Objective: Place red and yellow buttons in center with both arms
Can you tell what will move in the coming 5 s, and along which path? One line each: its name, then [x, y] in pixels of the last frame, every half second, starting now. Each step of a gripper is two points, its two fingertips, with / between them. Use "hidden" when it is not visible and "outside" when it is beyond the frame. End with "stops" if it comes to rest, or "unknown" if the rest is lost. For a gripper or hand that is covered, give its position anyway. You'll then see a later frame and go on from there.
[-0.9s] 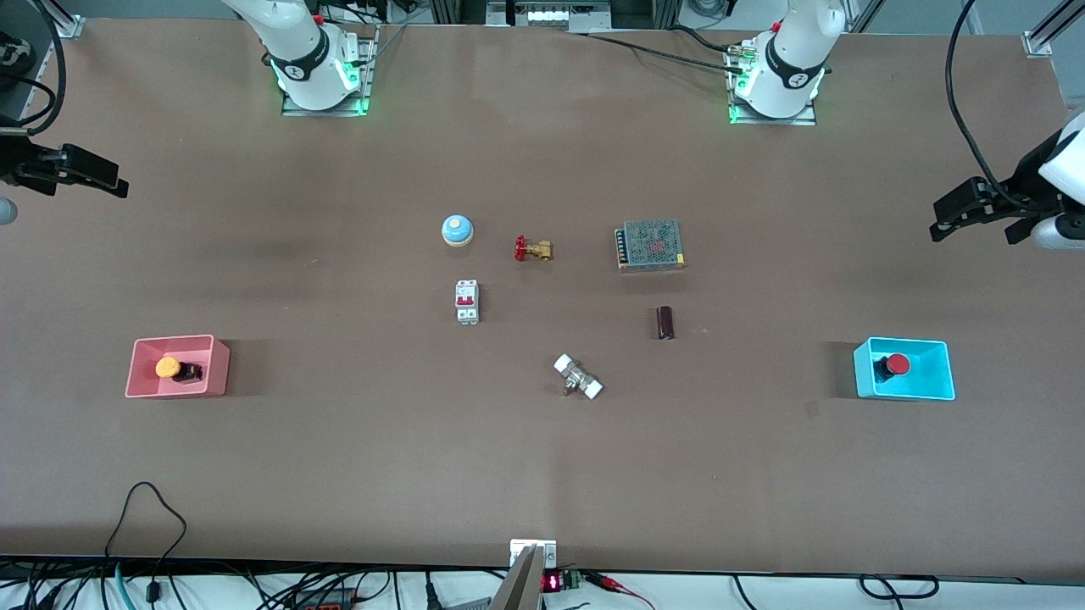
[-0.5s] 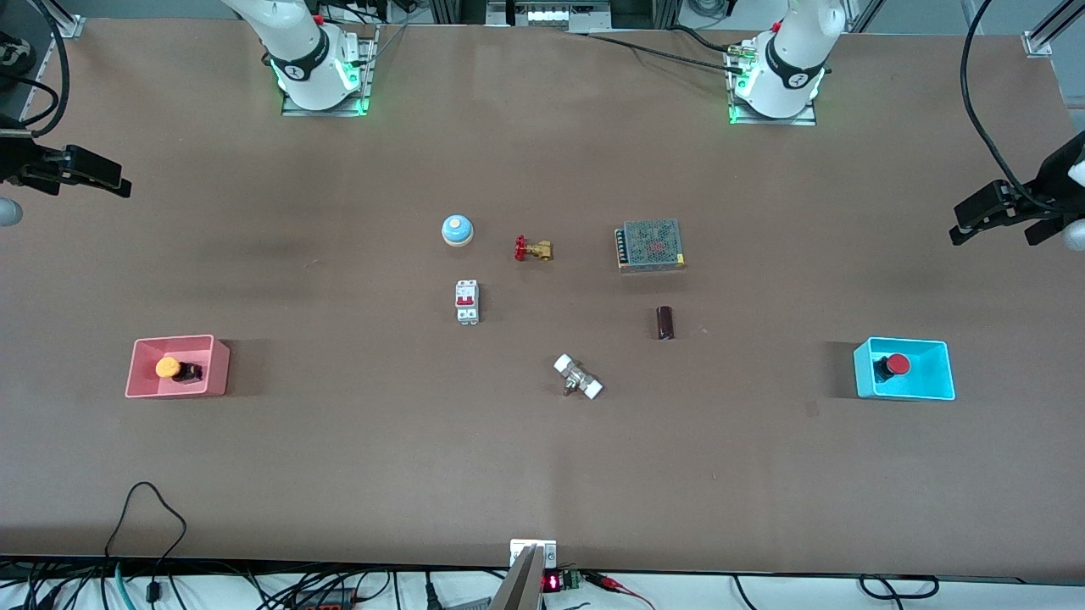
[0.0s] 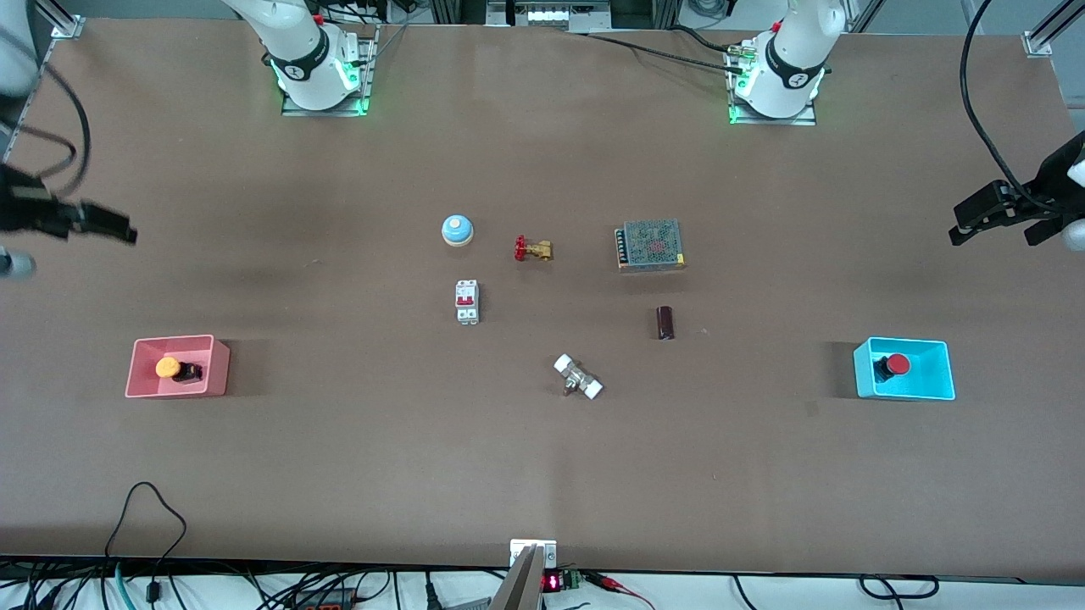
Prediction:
yellow push button: [176, 369] [176, 369] [176, 369] [176, 369] [176, 369] [176, 369] [176, 369] [166, 364] [139, 348] [264, 342] [355, 337]
red push button: [892, 366] [892, 366] [892, 366] [892, 366] [892, 366] [892, 366] [896, 367] [908, 370] [924, 368] [851, 352] [822, 349]
robot's left gripper: [954, 239]/[1024, 240] [949, 278]/[1015, 279] [947, 335]/[1004, 336] [900, 354]/[949, 357] [881, 356]/[927, 359] [881, 359]/[916, 361] [885, 362]/[908, 363] [908, 370]/[930, 371] [918, 359]/[942, 359] [846, 345]/[868, 345] [818, 343]/[837, 343]
robot's right gripper: [69, 235]/[131, 239] [114, 326]/[168, 332] [127, 358]/[178, 362] [138, 365]/[187, 369] [156, 365]/[201, 367] [152, 372]/[196, 374] [160, 372]/[192, 373] [166, 374]/[186, 374] [128, 354]/[151, 353] [254, 351]/[277, 348] [350, 343]/[371, 342]

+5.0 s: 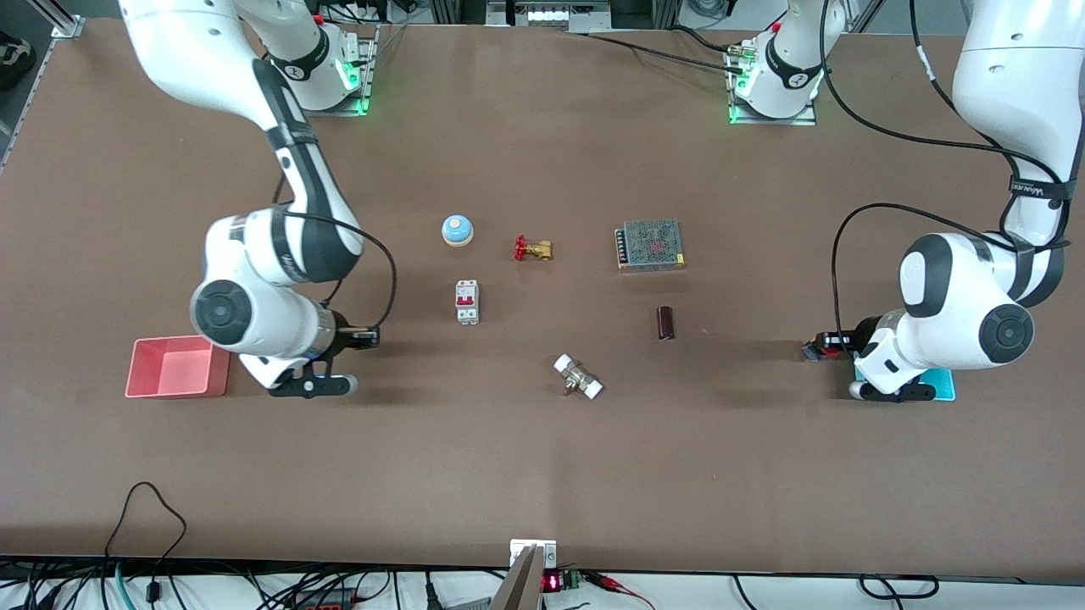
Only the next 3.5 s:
yellow push button: [354, 337] [366, 336] [377, 334] stops
robot's left gripper: [818, 343]/[838, 343] [813, 346]/[843, 346] [849, 347]/[900, 347] [890, 301]/[949, 300] [923, 253]/[990, 253] [932, 238]/[1001, 240] stops
robot's right gripper: [349, 343]/[371, 342] [369, 341]/[389, 344] [367, 339]/[391, 342] [346, 347]/[392, 354] [258, 335]/[309, 347] [172, 303]/[227, 320] [38, 251]/[100, 260] [53, 234]/[121, 238]

